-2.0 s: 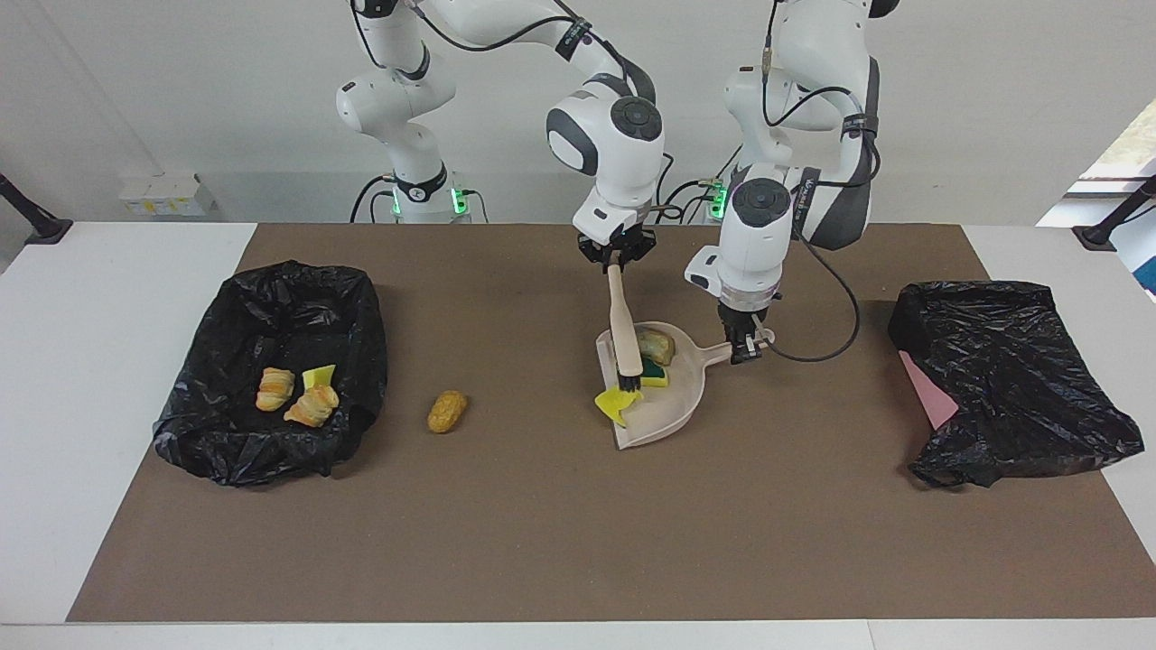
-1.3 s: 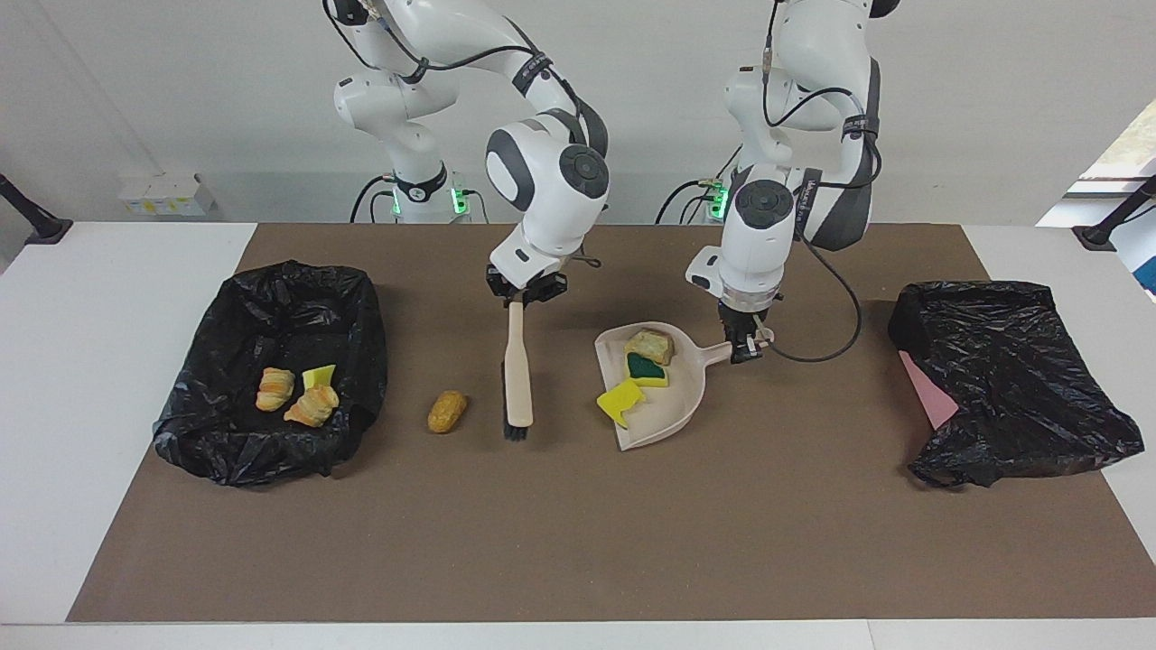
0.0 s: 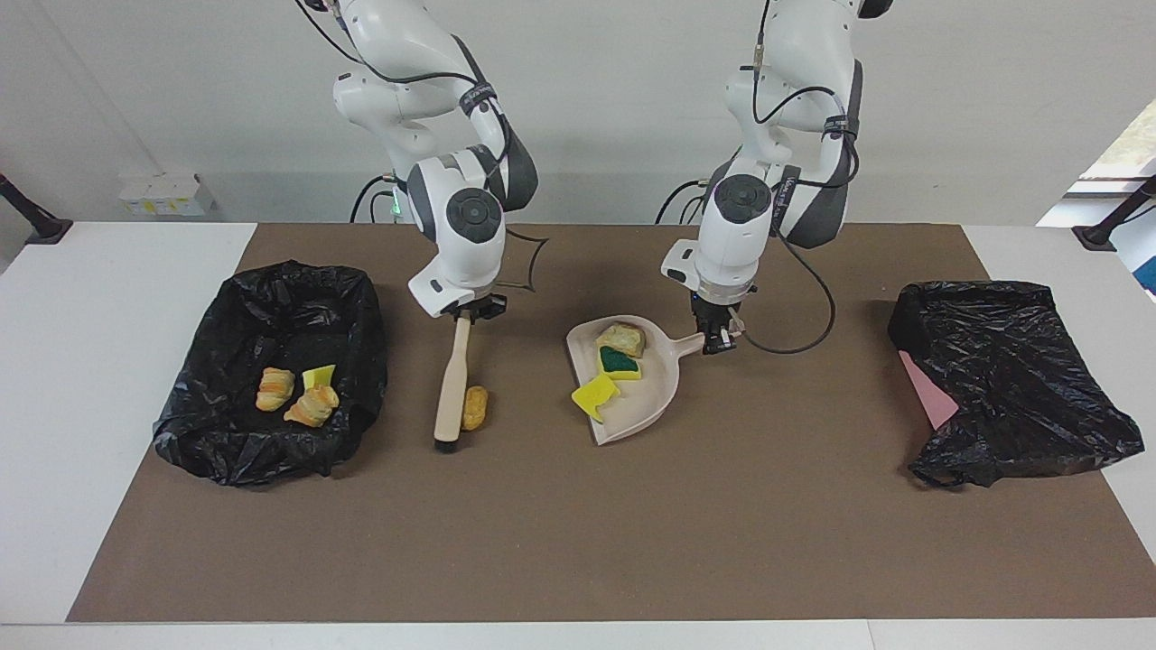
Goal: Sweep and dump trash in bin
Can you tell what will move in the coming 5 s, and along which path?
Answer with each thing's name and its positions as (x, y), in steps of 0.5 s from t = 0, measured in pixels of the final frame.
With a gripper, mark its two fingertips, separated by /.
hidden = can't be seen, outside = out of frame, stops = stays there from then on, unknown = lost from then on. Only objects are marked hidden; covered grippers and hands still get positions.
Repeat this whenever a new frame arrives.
beige hand brush: (452, 385) (546, 363) (582, 345) (572, 314) (573, 283) (580, 269) (589, 264) stops
beige dustpan: (625, 376) (616, 373) (622, 381) (661, 395) (723, 397) (790, 380) (876, 350) (957, 332) (1025, 327) (1068, 340) (1091, 331)
golden brown nugget: (473, 408) (570, 392) (609, 393) (647, 407) (705, 408) (769, 392) (853, 363) (933, 345) (988, 342) (959, 368) (959, 368)
pale bread piece: (620, 339) (611, 337) (618, 346) (654, 359) (714, 360) (781, 343) (866, 315) (943, 296) (995, 291) (978, 328) (992, 338)
green and yellow sponge piece: (618, 363) (617, 360) (642, 377) (681, 392) (740, 397) (806, 382) (893, 354) (975, 333) (1039, 325) (1053, 344) (1075, 339)
notched yellow sponge piece: (594, 395) (602, 392) (638, 408) (679, 423) (737, 429) (803, 414) (890, 385) (973, 365) (1038, 360) (1050, 388) (1031, 401)
robot's left gripper: (702, 340)/(708, 353) (690, 336)/(696, 349) (696, 348)/(702, 361) (741, 366)/(747, 380) (811, 379)/(817, 394) (879, 363)/(885, 379) (977, 334)/(984, 350) (1074, 299)/(1083, 314) (1132, 284)/(1143, 299) outside outside
robot's right gripper: (456, 319)/(469, 321) (543, 300)/(555, 300) (570, 287)/(584, 286) (558, 251)/(572, 250) (561, 231)/(574, 230) (570, 216)/(582, 216) (585, 217)/(597, 217) stops

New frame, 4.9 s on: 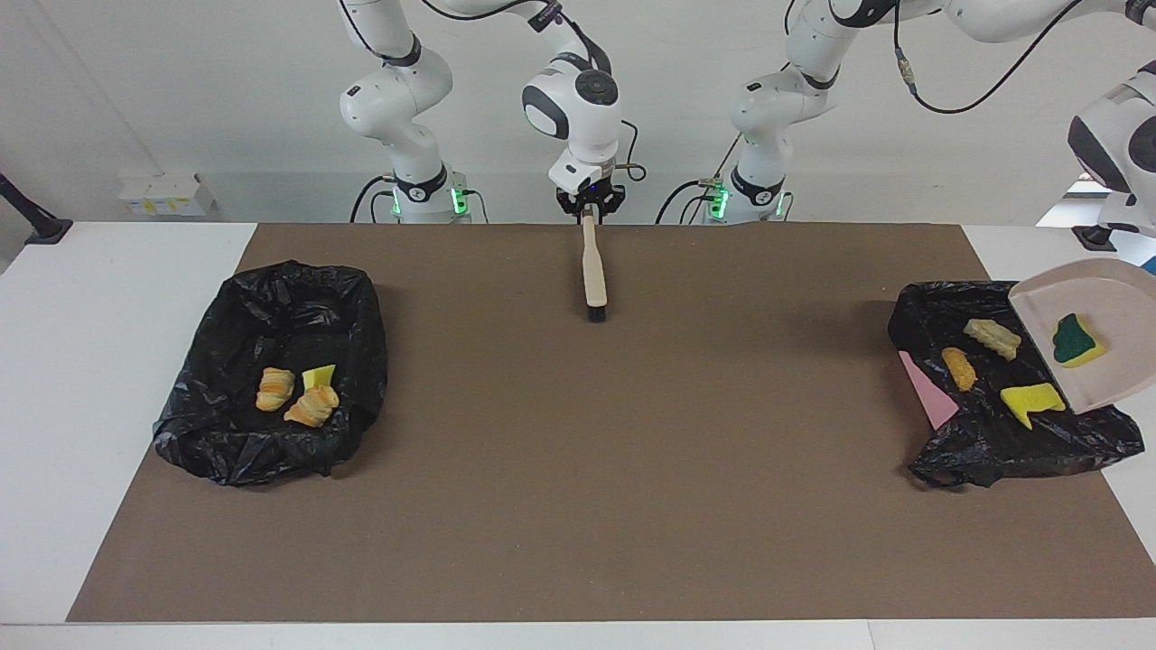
beige dustpan: (1093, 332) (1053, 330) (972, 346) (879, 371) (787, 401) (684, 432) (631, 431) (610, 422) stops
green and yellow sponge piece: (1078, 339) (1022, 344) (931, 392) (869, 439) stops
robot's left gripper: outside outside (1049, 273)/(1067, 287) (938, 285)/(957, 296) (818, 317)/(835, 324) (698, 352)/(715, 356) (618, 350)/(634, 352) (644, 361)/(693, 361) (773, 391)/(826, 385) (864, 365)/(920, 360) (891, 292)/(949, 287)
robot's right gripper: (580, 222)/(600, 221) (585, 218)/(614, 217) (524, 206)/(571, 208) (421, 215)/(478, 220) (360, 221)/(424, 228) (329, 229)/(394, 236) (304, 235)/(368, 240) (316, 232)/(379, 235) (312, 219)/(377, 222) (307, 203)/(373, 206) (307, 206)/(373, 209)

